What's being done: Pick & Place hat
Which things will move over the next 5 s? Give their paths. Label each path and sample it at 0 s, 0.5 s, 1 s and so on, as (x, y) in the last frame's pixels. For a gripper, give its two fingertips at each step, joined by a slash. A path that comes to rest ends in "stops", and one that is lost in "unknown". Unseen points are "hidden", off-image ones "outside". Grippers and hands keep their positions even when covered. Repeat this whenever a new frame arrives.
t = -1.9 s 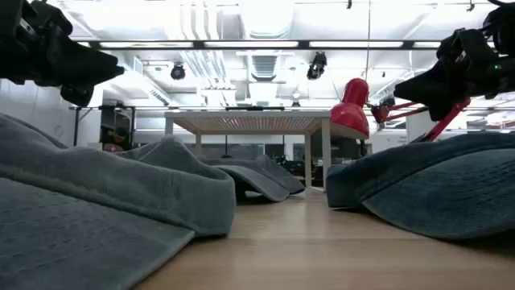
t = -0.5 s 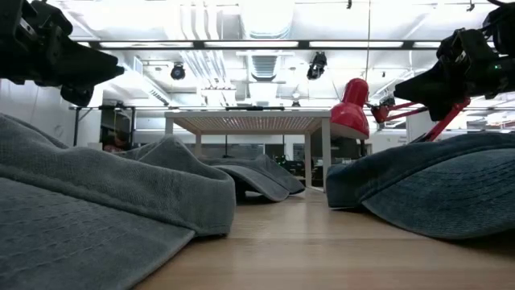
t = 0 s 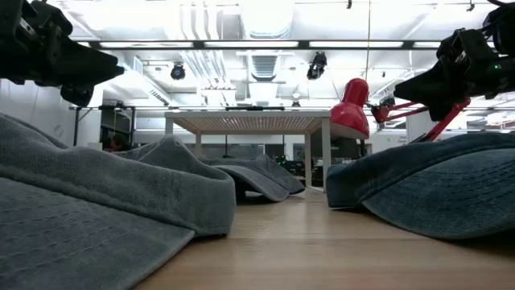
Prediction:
robot's right gripper: (396, 89)/(395, 93) (400, 82)/(398, 88) (413, 86)/(413, 87) (454, 93)/(454, 93) (447, 115)/(447, 115) (455, 119)/(459, 123) (453, 115)/(464, 127) (457, 120)/(470, 131) (458, 130)/(472, 138) (455, 148)/(469, 151) (448, 163)/(464, 163)

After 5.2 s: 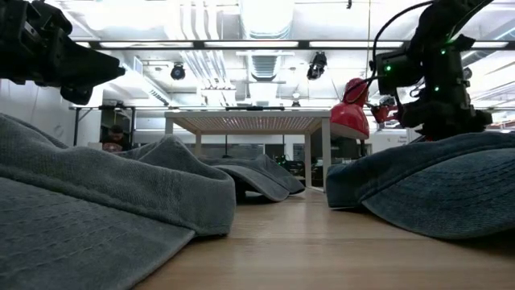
dark blue denim cap: hidden hidden hidden hidden hidden (437, 118) (408, 72) (378, 33) (341, 25) (309, 46) (288, 74)
robot's right gripper: (448, 169)/(463, 168) (452, 193)/(466, 190) (450, 191)/(453, 190) (449, 171)/(449, 171) (446, 145)/(446, 146) (433, 117)/(433, 117) (390, 66)/(390, 67) (375, 32)/(375, 33) (342, 13)/(342, 13) (313, 39)/(314, 40) (298, 72)/(300, 73)

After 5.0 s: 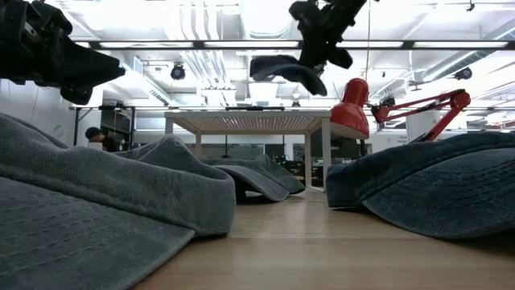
dark blue denim cap: (288, 72) (293, 94) (294, 94) (294, 95) (293, 96) (291, 98) stops
robot's right gripper: (299, 70)/(300, 71) (303, 91)/(305, 92) (305, 92)/(306, 92) (305, 92)/(307, 93) (304, 91)/(309, 94) (303, 90)/(310, 95) (303, 86)/(313, 92) (313, 88)/(323, 94) (339, 82)/(349, 90) (377, 52)/(385, 63) (471, 7)/(474, 29)

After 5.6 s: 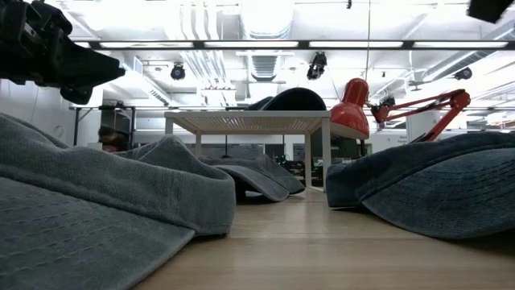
dark blue denim cap: hidden hidden hidden hidden hidden hidden (513, 123) hidden hidden hidden (486, 26)

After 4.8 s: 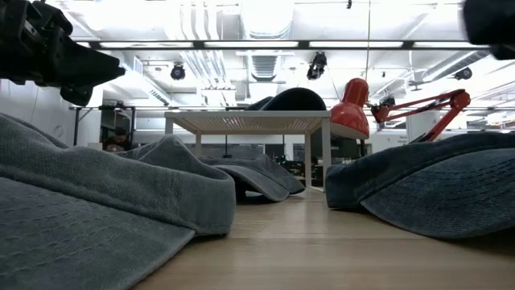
dark blue denim cap: (501, 23) (457, 32) (406, 34) (366, 23) (331, 29) (299, 44) (294, 59) (288, 70) (284, 77) (287, 81) (288, 86)
robot's right gripper: outside outside (398, 8)/(397, 11) (366, 17)/(365, 19) (340, 19)/(340, 20) (309, 42)/(309, 42) (308, 65)/(308, 65) (297, 70)/(297, 70) (295, 76)/(295, 76) stops

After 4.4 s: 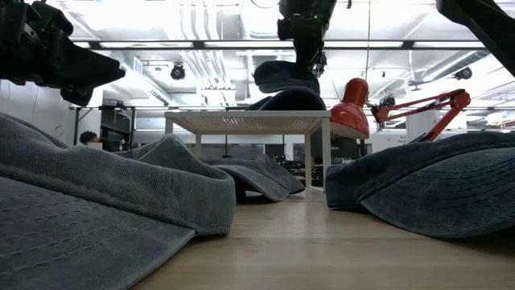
dark blue denim cap: (287, 80) (288, 85) (288, 89) stops
robot's right gripper: (297, 78)/(297, 78) (297, 77)/(298, 79) (303, 69)/(304, 73) (312, 22)/(312, 29) outside outside (419, 26)/(410, 45) (489, 42)/(465, 66) (511, 94)/(480, 109) (478, 102)/(463, 119) (483, 132)/(469, 147)

